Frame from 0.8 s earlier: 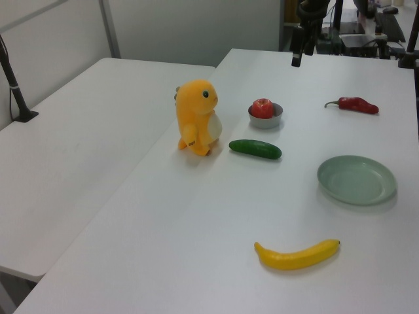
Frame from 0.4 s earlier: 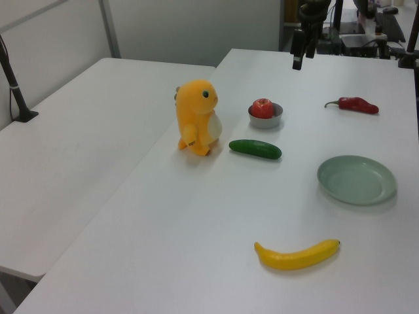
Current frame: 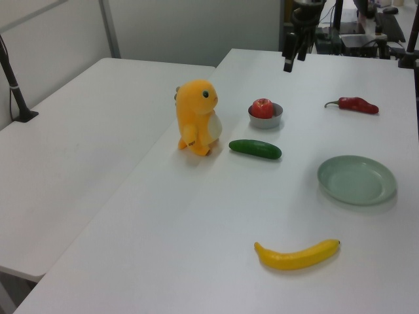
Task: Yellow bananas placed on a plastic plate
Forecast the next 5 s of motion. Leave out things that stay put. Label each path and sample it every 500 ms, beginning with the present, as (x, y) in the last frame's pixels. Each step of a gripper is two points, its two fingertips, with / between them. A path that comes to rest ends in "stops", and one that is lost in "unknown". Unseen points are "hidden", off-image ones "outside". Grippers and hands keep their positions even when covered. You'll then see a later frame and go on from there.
yellow banana: (297, 258) (297, 258) (297, 258) (297, 258) (297, 258) (297, 258) (297, 258) (297, 258) (298, 260) (295, 256) (312, 213)
gripper: (301, 62)/(289, 72) (286, 65)/(272, 76) (281, 75)/(267, 87) (280, 79)/(266, 91) (269, 90)/(255, 103) (254, 131)/(245, 148) (270, 202)/(268, 226) (292, 249)/(295, 279) (291, 257)/(294, 278) (289, 261)/(291, 271) (289, 217)/(290, 226)

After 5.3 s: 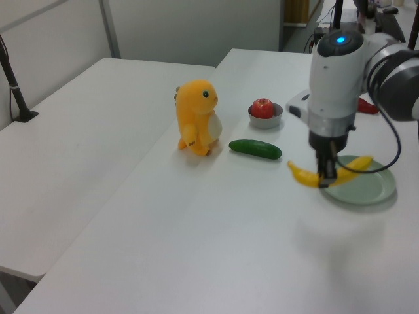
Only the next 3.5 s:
yellow banana: (329, 175) (350, 167) (355, 175) stops
gripper: (322, 178)/(324, 188) (350, 164)/(352, 173) (351, 155)/(357, 171) (339, 138)/(347, 162) (314, 68)/(302, 84) (313, 63)/(298, 75) (311, 64)/(296, 74) (314, 67)/(301, 79)

